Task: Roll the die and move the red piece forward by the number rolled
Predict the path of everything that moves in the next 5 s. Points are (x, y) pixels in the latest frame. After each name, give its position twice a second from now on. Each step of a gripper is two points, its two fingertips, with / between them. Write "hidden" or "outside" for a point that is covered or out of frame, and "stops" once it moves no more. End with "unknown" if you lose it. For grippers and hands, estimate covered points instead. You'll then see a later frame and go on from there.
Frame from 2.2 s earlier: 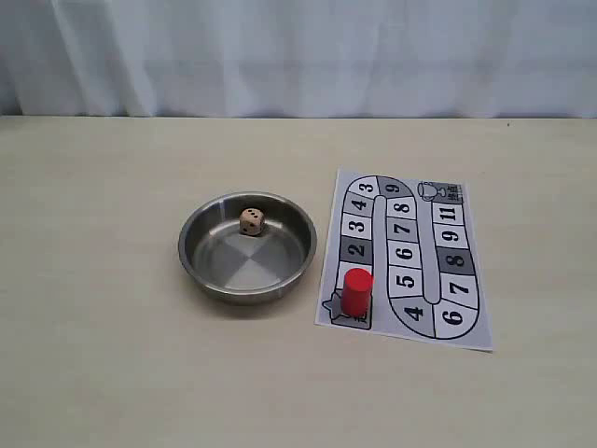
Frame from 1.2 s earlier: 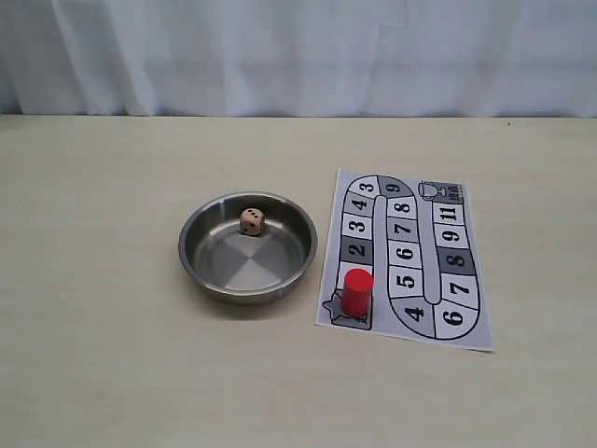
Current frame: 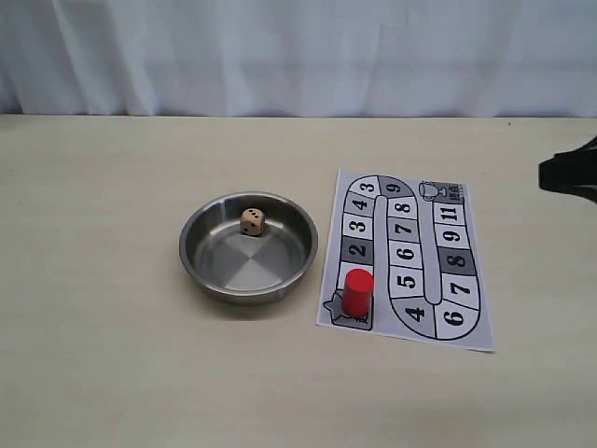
robot's right gripper: (546, 172)/(550, 172) (415, 213)/(419, 211) (300, 194)/(307, 190) (237, 208)/(274, 197) (217, 215)/(259, 205) (227, 224)/(267, 214) (227, 229)/(266, 218) (224, 221)/(263, 211) (226, 228)/(265, 219) (231, 226)/(260, 220) (231, 225)/(261, 218)

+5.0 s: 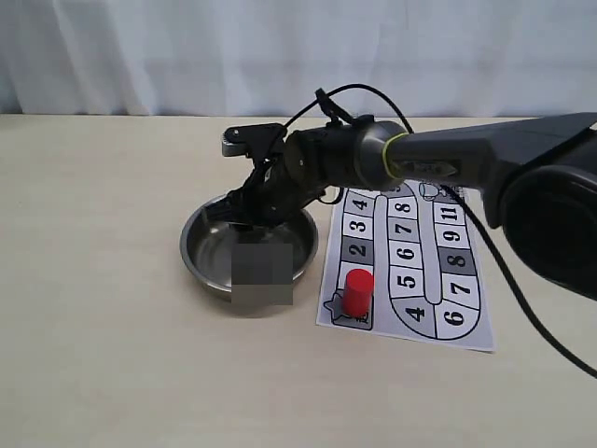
wooden die: hidden (254, 215) (287, 209) (479, 215) (522, 217) (473, 254) (440, 324) (409, 390) stops
robot's right gripper: (231, 225)/(261, 218) (236, 221)/(267, 211) (270, 213)/(301, 202) (472, 222)/(506, 211) (548, 214)/(585, 210) (438, 204)/(497, 201) (466, 215)/(531, 209) (468, 227)/(527, 223) (517, 200)/(521, 200) (491, 284)/(494, 282) (462, 387)/(464, 383)

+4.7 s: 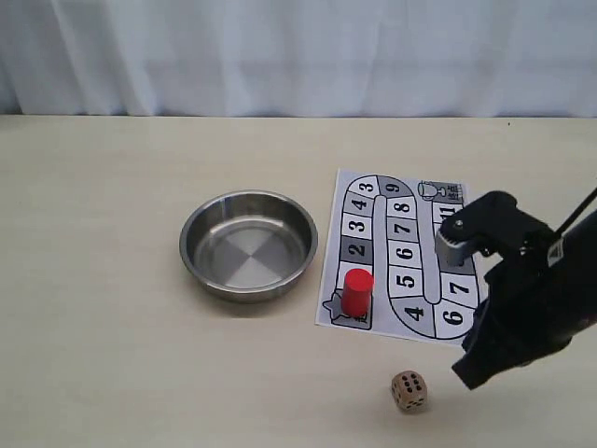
red cylindrical game piece: (357, 292) (357, 292) (357, 292) (357, 292) (357, 292) (357, 292) (357, 292) (357, 292) (357, 292) (356, 275) (354, 254)
robot's right gripper: (473, 347)/(475, 344) (451, 419)/(453, 415) (443, 430)/(445, 426) (447, 437)/(449, 433) (445, 434)/(447, 430) (451, 430)/(453, 426) (416, 309)/(419, 307) (343, 283)/(391, 260) (337, 298)/(379, 277) (344, 289)/(371, 276) (337, 255)/(363, 242)

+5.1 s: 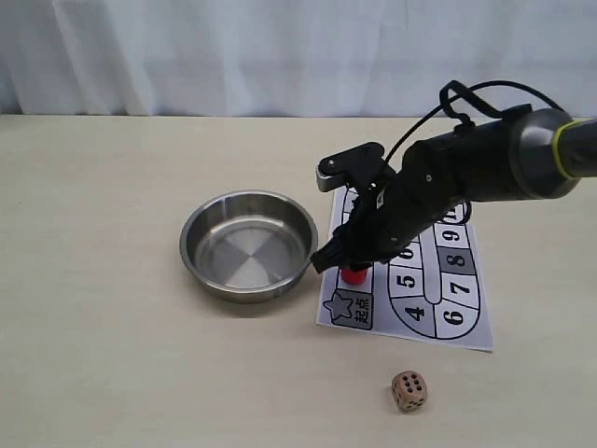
red cylindrical game piece: (355, 262) (356, 255) (358, 225) (362, 204) (364, 200) (368, 199) (373, 192) hidden (380, 175) (398, 163) (398, 175)
robot's right gripper: (338, 263)/(364, 250) (340, 247)/(365, 235) (342, 240)/(367, 230) (342, 200)/(367, 192) (348, 213)/(372, 205) (341, 166)/(366, 159) (366, 186)/(390, 180) (367, 155)/(392, 150) (363, 173)/(387, 168) (385, 173)/(410, 169) (375, 168)/(419, 166)

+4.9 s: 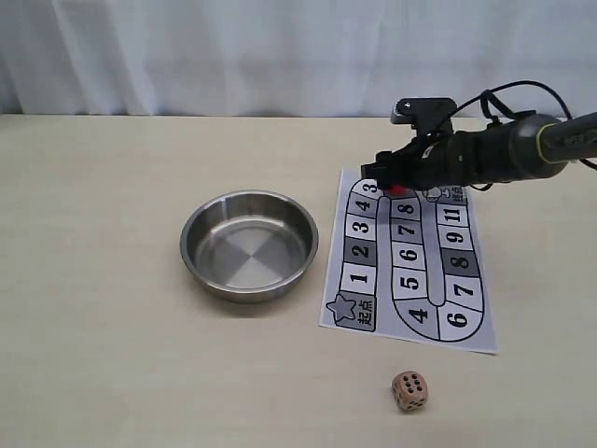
robot's right gripper: (377, 174)/(417, 171) (386, 148)/(420, 147) (463, 156)/(467, 156) (549, 170)/(553, 170) outside outside outside outside outside outside outside

